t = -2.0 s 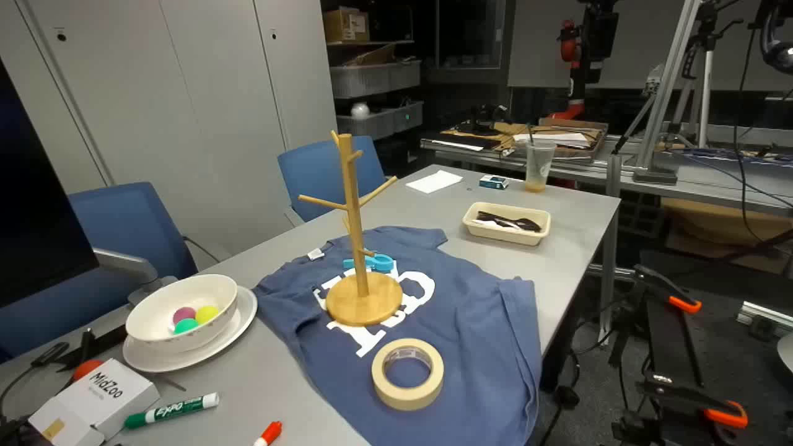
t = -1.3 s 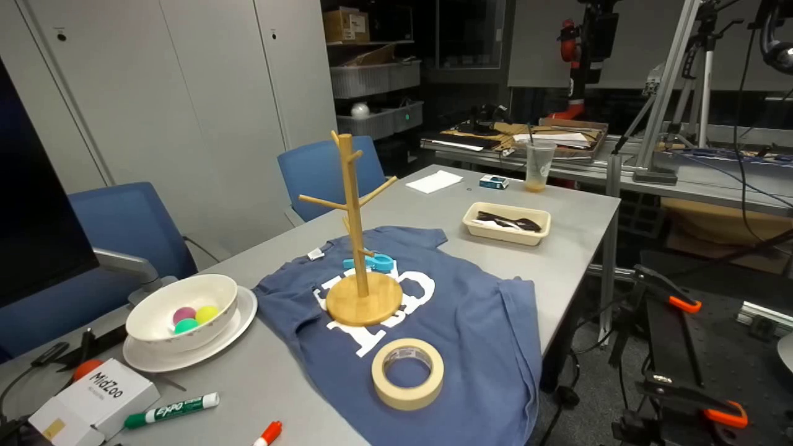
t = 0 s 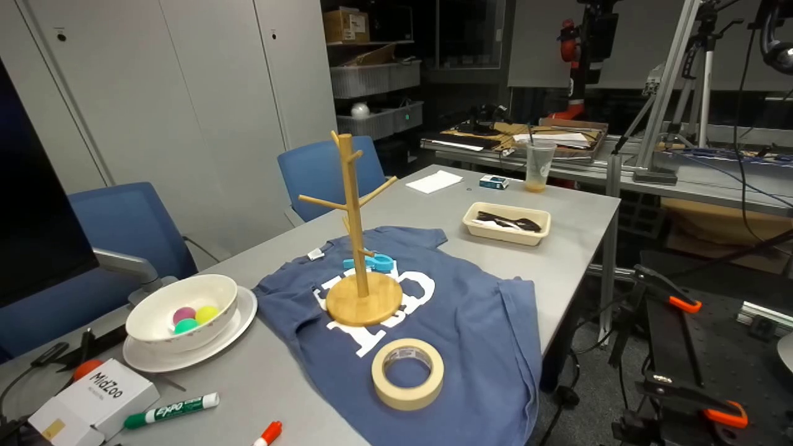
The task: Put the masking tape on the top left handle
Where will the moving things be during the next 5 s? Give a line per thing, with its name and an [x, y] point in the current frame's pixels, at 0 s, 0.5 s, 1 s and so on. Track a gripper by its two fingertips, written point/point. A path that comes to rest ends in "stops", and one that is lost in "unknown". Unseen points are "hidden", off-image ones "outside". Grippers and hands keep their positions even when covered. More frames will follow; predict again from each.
gripper: [584, 67]/[590, 82] [569, 82]/[578, 97] [547, 107]/[555, 123] [517, 139]/[517, 157] [509, 146]/[508, 165] [513, 184]/[498, 208] [494, 222]/[465, 246] [463, 244]/[427, 263] [463, 249]/[427, 269] [467, 293]/[429, 319] [454, 312]/[416, 338]

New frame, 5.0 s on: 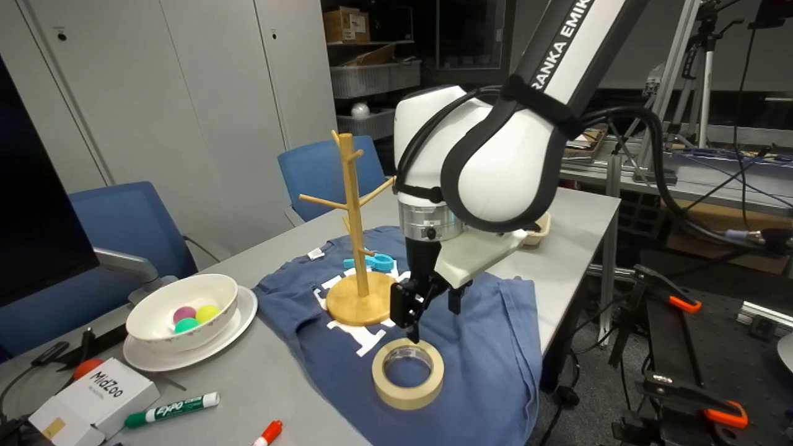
beige masking tape roll: [408, 374] [408, 374] [408, 374] [408, 374] [408, 374] [408, 374] [411, 375] [415, 377] [430, 362] [455, 333] [471, 304]
gripper: [454, 312]/[416, 338] [451, 323]/[415, 350] [453, 324]/[418, 351] [459, 340]/[425, 370] [457, 343]/[423, 375] [452, 342]/[422, 370] [440, 356]/[429, 366] [438, 355]/[429, 363] [451, 348]/[443, 356] [478, 320]/[470, 327] [497, 294]/[489, 299]

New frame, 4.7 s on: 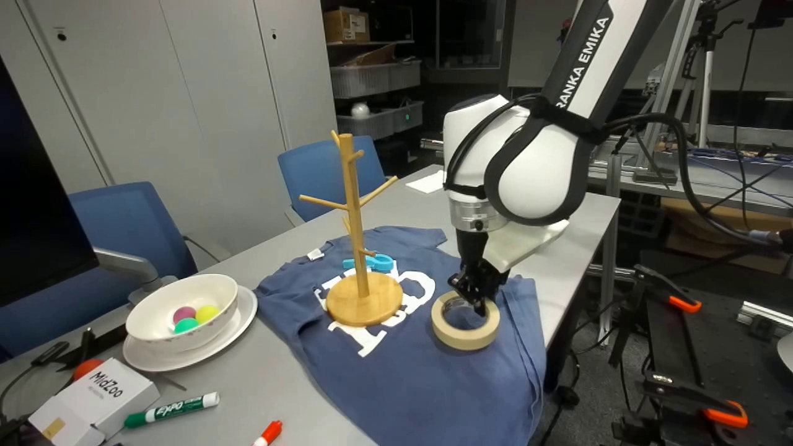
beige masking tape roll: [466, 320] [475, 289] [472, 247] [458, 204] [453, 189] [449, 177] [440, 161] [413, 137] [386, 119] [365, 148] [358, 164]
gripper: [490, 306]/[482, 312] [500, 282]/[491, 286] [495, 241]/[486, 244] [483, 204]/[473, 205] [477, 185]/[467, 185] [475, 184]/[464, 183] [466, 169]/[456, 168] [446, 143]/[435, 141] [416, 131]/[404, 129] [396, 158]/[384, 157] [389, 170]/[377, 170]

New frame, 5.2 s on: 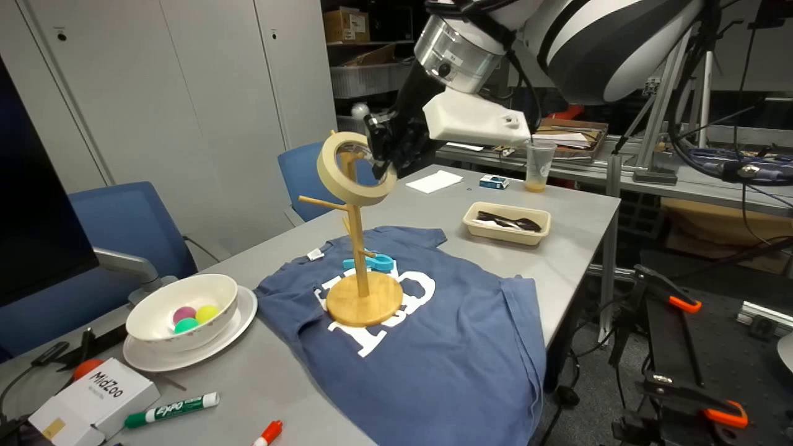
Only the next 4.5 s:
gripper: [388, 175]/[377, 174] [391, 175]/[380, 175] [402, 175]/[374, 175] [418, 173]/[371, 173] [445, 167]/[400, 169] [466, 118]/[423, 116] [476, 100]/[431, 94] stops

